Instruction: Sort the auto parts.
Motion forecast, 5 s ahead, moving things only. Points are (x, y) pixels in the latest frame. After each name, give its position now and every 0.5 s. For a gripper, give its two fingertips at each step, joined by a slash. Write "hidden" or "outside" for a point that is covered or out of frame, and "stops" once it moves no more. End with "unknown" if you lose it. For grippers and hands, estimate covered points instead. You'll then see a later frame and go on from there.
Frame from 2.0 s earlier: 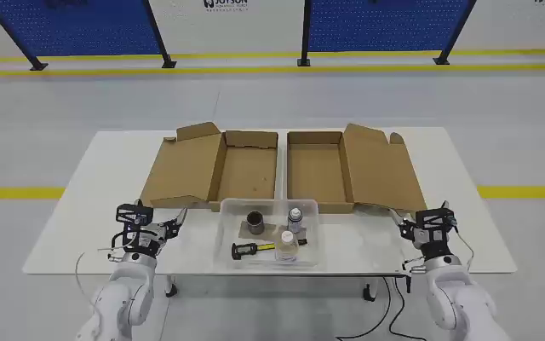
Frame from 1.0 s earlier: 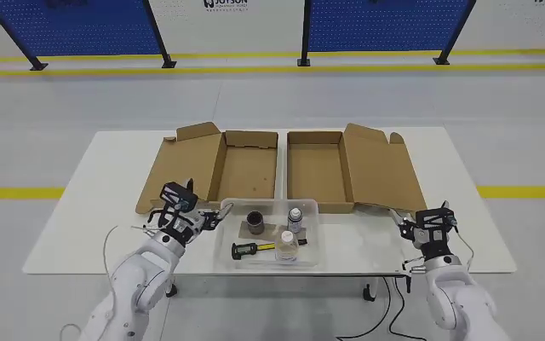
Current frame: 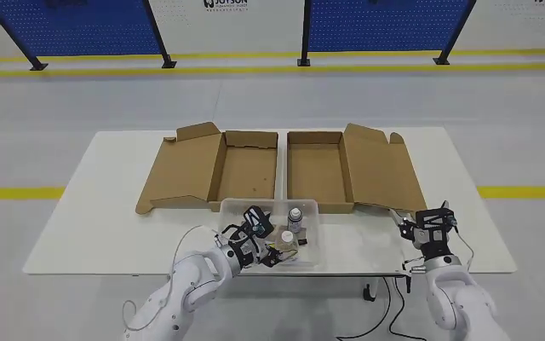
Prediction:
clear plastic bottle: (286, 248) (286, 246) (292, 245) (301, 247) (301, 247) (301, 248) (301, 248) (301, 248) (304, 250) (306, 249) (309, 250)
robot's left gripper: (266, 212)/(296, 254) (270, 216)/(299, 254) (284, 226)/(297, 244) (285, 224)/(297, 241) (262, 201)/(292, 239) (283, 218)/(307, 265) (292, 219)/(318, 264) (293, 220)/(319, 264) (304, 230)/(318, 256) (305, 228)/(319, 254) (308, 232)/(311, 237)

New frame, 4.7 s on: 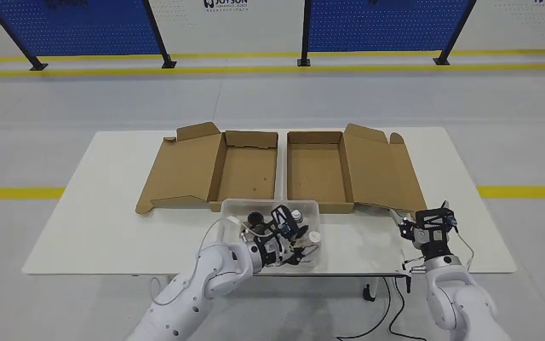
robot's left gripper: (306, 228)/(317, 246) (308, 235)/(309, 235) (283, 204)/(309, 241) (261, 178)/(294, 215) (259, 175)/(291, 212) (267, 177)/(299, 217) (304, 206)/(326, 255) (309, 214)/(328, 260) (309, 222)/(327, 267) (315, 231)/(326, 259) (314, 225)/(325, 253)

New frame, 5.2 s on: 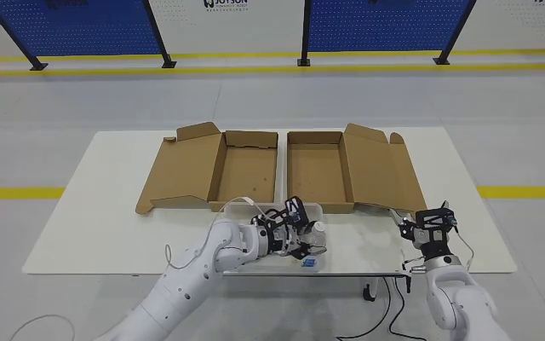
clear plastic bottle: (313, 243) (312, 239) (310, 235) (285, 207) (267, 182) (260, 168) (259, 171) (257, 175) (257, 178) (259, 182) (260, 185)
robot's left gripper: (315, 223)/(325, 250) (314, 216)/(324, 244) (311, 211)/(321, 242) (288, 188)/(303, 216) (255, 158)/(275, 179) (249, 147)/(272, 161) (249, 153)/(271, 165) (247, 157)/(268, 167) (247, 160)/(268, 170) (241, 160)/(276, 178) (236, 148)/(275, 168)

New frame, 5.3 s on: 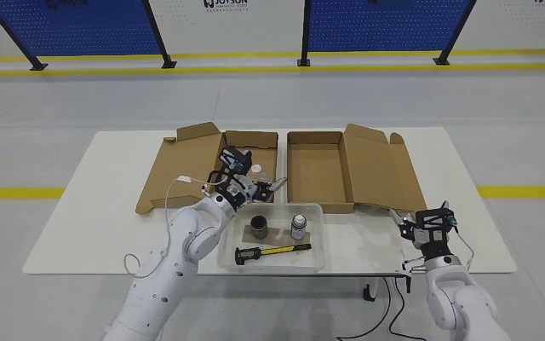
small spray can: (298, 227) (298, 227) (298, 227) (298, 227) (298, 227) (298, 226) (297, 225) (298, 226) (298, 227) (299, 228) (271, 210)
robot's left gripper: (247, 152)/(286, 181) (293, 191)/(320, 234) (292, 204)/(315, 241) (285, 207)/(309, 242) (289, 208)/(310, 237) (291, 209)/(310, 235) (297, 214)/(308, 228) (298, 214)/(309, 228) (301, 211)/(312, 227) (299, 214)/(310, 231) (272, 194)/(285, 210)

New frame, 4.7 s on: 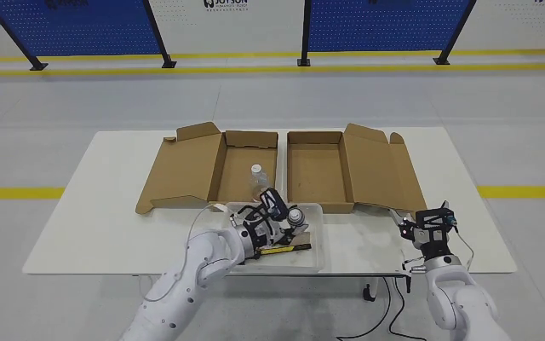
small spray can: (295, 222) (255, 202) (245, 190) (241, 185) (237, 179) (235, 178) (237, 183) (239, 186) stops
robot's left gripper: (296, 207)/(307, 225) (254, 187)/(268, 201) (240, 177)/(257, 188) (238, 174)/(254, 183) (227, 169)/(243, 176) (228, 168)/(243, 175) (232, 174)/(246, 180) (234, 178)/(248, 184) (233, 177)/(250, 186) (230, 172)/(251, 182) (227, 167)/(254, 183)

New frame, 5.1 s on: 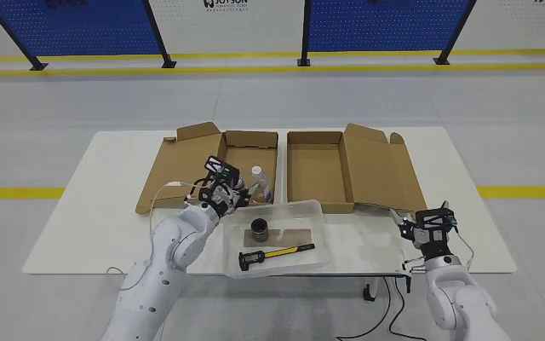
robot's left gripper: (235, 172)/(259, 186) (258, 208)/(280, 225) (245, 213)/(267, 226) (241, 214)/(262, 225) (245, 216)/(263, 225) (249, 222)/(265, 232) (252, 225)/(265, 233) (258, 228)/(263, 231) (259, 224)/(261, 226) (259, 227)/(261, 229) (246, 217)/(266, 237)

